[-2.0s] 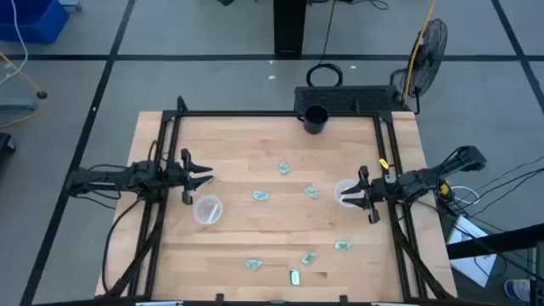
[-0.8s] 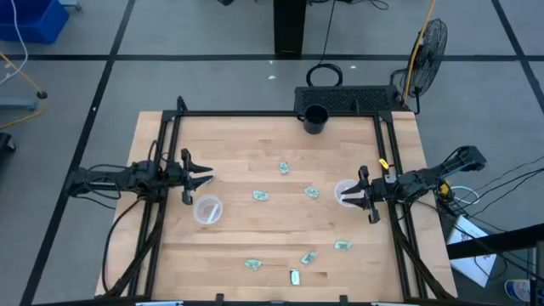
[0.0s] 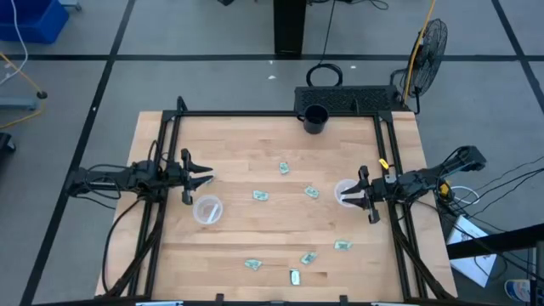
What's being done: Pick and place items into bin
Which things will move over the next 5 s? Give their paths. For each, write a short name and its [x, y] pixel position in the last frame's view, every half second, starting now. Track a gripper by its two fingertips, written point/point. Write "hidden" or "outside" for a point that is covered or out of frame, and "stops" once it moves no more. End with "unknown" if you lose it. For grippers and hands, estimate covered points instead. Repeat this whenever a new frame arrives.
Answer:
robot's left gripper: [213, 170]/[213, 177] [213, 170]/[213, 177] [213, 170]/[213, 177] [213, 170]/[213, 177] [213, 170]/[213, 177] [202, 160]/[202, 167] [205, 149]/[207, 154] [211, 160]/[214, 164] [221, 173]/[225, 177] [217, 179]/[222, 183] [213, 178]/[217, 181]

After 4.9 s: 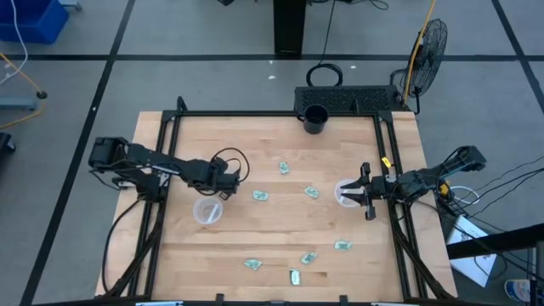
robot's left gripper: [213, 177]/[218, 181] [212, 179]/[214, 180] [218, 176]/[218, 176] [202, 176]/[207, 180] [200, 174]/[205, 177] [205, 173]/[205, 173] [221, 185]/[221, 185] [210, 217]/[211, 217] [208, 212]/[209, 213] stops

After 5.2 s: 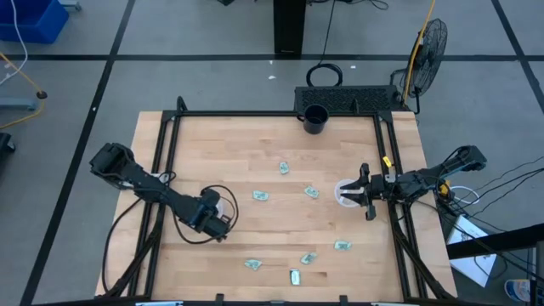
small green packet: [312, 192] [312, 192] [312, 192] [312, 192] [312, 192] [311, 192] [310, 190] [326, 187] [339, 189] [344, 195] hidden
robot's left gripper: [209, 212]/[211, 213] [210, 209]/[215, 212] [234, 189]/[238, 192] [253, 166]/[257, 170] [256, 158]/[260, 162] [256, 159]/[260, 162] [256, 160]/[260, 163] [257, 160]/[261, 163] [257, 160]/[261, 163] [257, 160]/[261, 163] [260, 163]/[264, 167]
robot's right gripper: [340, 195]/[340, 189] [341, 196]/[340, 190] [338, 191]/[339, 181] [318, 180]/[319, 172] [306, 182]/[308, 175] [309, 191]/[310, 182] [309, 188]/[310, 184] [316, 186]/[316, 186] [349, 186]/[349, 186] [347, 191]/[347, 190] [339, 197]/[340, 193]

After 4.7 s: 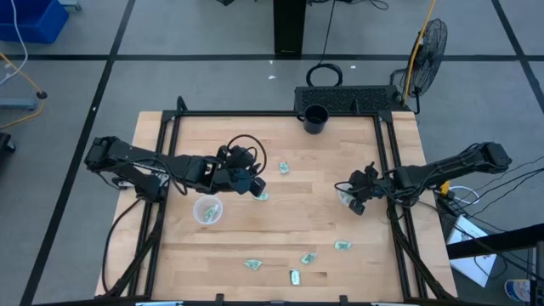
translucent plastic cup: [351, 193] [344, 197] [338, 200] stops
robot's left gripper: [257, 160]/[261, 163] [270, 172]/[273, 176] [286, 170]/[289, 174] [285, 169]/[287, 173] [284, 170]/[285, 172] [284, 169]/[284, 169] [265, 180]/[265, 180] [220, 227]/[220, 227] [212, 215]/[212, 215] stops
robot's right gripper: [346, 192]/[347, 190] [332, 199]/[333, 195] [332, 206]/[331, 201] stops

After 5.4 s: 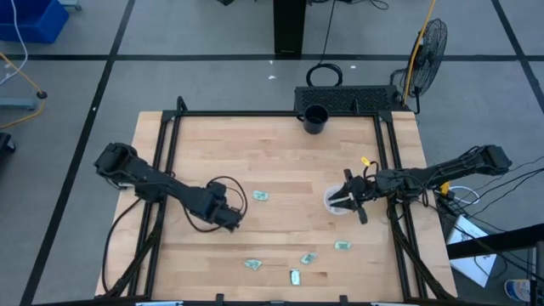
robot's left gripper: [213, 208]/[220, 210] [246, 192]/[252, 195] [261, 188]/[266, 193] [266, 193]/[271, 197] [261, 191]/[265, 195] [262, 193]/[262, 193] [240, 193]/[240, 193] [216, 209]/[216, 209] [208, 208]/[208, 208] stops

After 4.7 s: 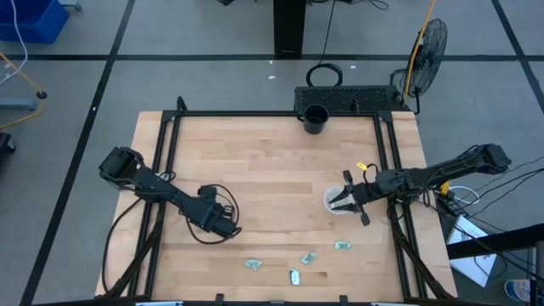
small green packet: [343, 245] [343, 245] [343, 245] [343, 245] [343, 245] [341, 239] [339, 219] [336, 202] [337, 196] hidden [337, 197]
robot's left gripper: [207, 206]/[212, 207] [211, 198]/[217, 200] [227, 188]/[233, 190] [229, 185]/[235, 188] [230, 185]/[235, 187] [230, 181]/[236, 184] [230, 181]/[236, 183] [231, 181]/[236, 183] [231, 180]/[237, 182] [231, 180]/[237, 182] [249, 199]/[253, 203]
robot's right gripper: [331, 207]/[330, 202] [337, 219]/[335, 214] [345, 244]/[342, 239] [352, 249]/[351, 244] [347, 251]/[345, 241] [347, 240]/[346, 236] [344, 241]/[344, 241] [338, 200]/[338, 200] [339, 195]/[339, 195] [332, 200]/[332, 195] [332, 217]/[330, 211]

